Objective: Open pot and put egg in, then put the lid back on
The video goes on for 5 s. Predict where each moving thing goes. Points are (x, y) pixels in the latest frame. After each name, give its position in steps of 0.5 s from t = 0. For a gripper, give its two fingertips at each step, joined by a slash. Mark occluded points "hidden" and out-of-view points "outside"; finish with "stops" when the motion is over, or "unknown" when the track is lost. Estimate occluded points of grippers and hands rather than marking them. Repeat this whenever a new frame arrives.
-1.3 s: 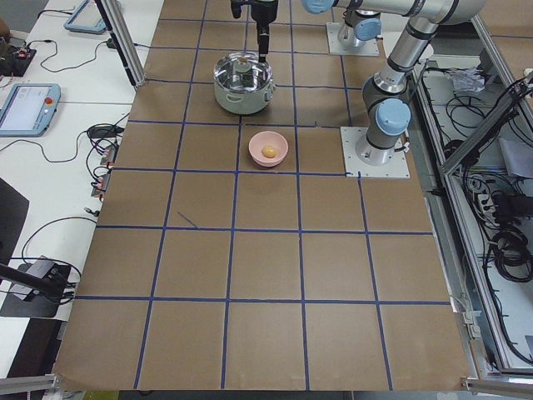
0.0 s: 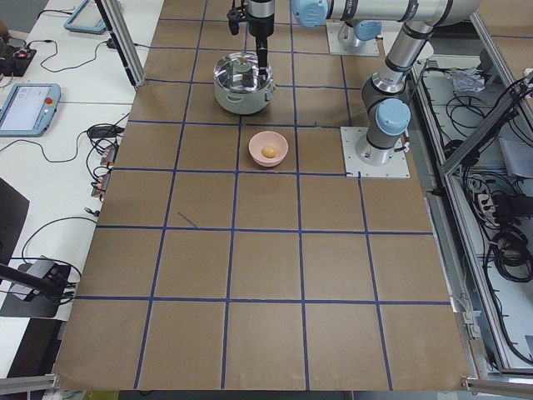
glass pot lid: (242, 70) (242, 70) (242, 70) (242, 70) (242, 70) (242, 70) (242, 70) (242, 70) (242, 69) (237, 49) (231, 20)
robot's left gripper: (262, 74)/(261, 58) (264, 107)/(263, 90) (269, 133)/(267, 114) (269, 144)/(267, 125) (268, 152)/(268, 134) (272, 156)/(272, 138) (274, 158)/(274, 140) (276, 159)/(275, 141) stops
robot's right gripper: (241, 0)/outside (239, 0)/outside (230, 1)/outside (225, 12)/(229, 3) (225, 48)/(231, 39) (229, 68)/(234, 57) (235, 69)/(240, 58) (239, 68)/(244, 58) (240, 68)/(243, 61) (231, 54)/(234, 48) (222, 14)/(226, 10)

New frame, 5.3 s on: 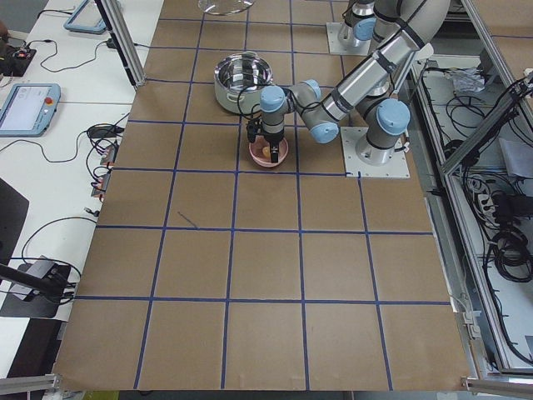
brown egg: (269, 152) (269, 152) (269, 152) (269, 152) (267, 153) (266, 154) (263, 154) (258, 151) (251, 137) (244, 118) (238, 98)
robot's left gripper: (275, 163)/(275, 145) (276, 163)/(276, 145) (276, 163)/(275, 145) (272, 163)/(271, 145) (270, 165)/(269, 147) (269, 162)/(269, 153) (269, 162)/(269, 153) (261, 159)/(261, 150) (255, 146)/(256, 137) (254, 137)/(254, 128) (243, 113)/(243, 104)

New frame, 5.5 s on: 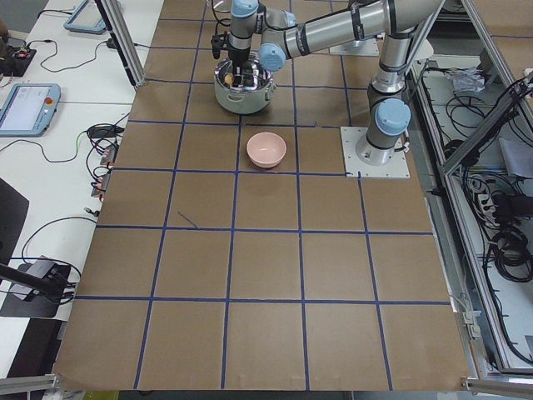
glass pot lid: (230, 0) (230, 0) (230, 0) (230, 0) (229, 3) (227, 16) (225, 29) (226, 42) (233, 56) (239, 68) (241, 68)
robot's left gripper: (236, 88)/(236, 79) (241, 88)/(241, 80) (238, 86)/(239, 70) (237, 89)/(237, 71) (243, 90)/(241, 73) (243, 90)/(241, 72) (243, 89)/(241, 72) (242, 90)/(241, 72) (242, 90)/(241, 73) (243, 89)/(241, 72) (245, 79)/(243, 62)
robot's right gripper: outside outside outside outside outside outside (226, 11)/(228, 6) (225, 44)/(226, 39) (228, 68)/(229, 62) (237, 66)/(237, 59) (238, 65)/(238, 58)

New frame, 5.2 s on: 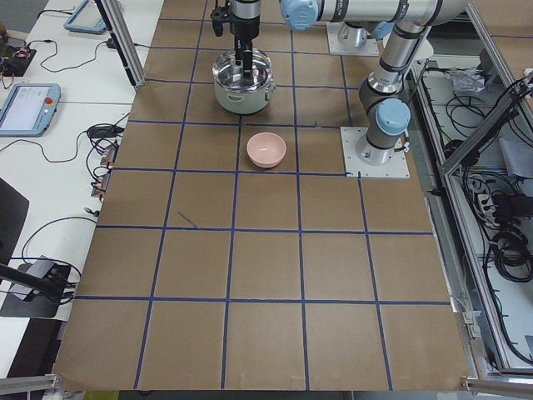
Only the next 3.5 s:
robot's left gripper: (247, 78)/(245, 60) (250, 78)/(248, 60) (250, 77)/(250, 60) (250, 79)/(250, 61) (250, 79)/(249, 61) (249, 79)/(249, 61) (250, 68)/(252, 52) (253, 61)/(255, 45)
robot's right gripper: (239, 65)/(239, 58) (239, 66)/(239, 59) (239, 67)/(239, 60) (239, 68)/(239, 57) (234, 57)/(236, 44) (227, 7)/outside outside outside

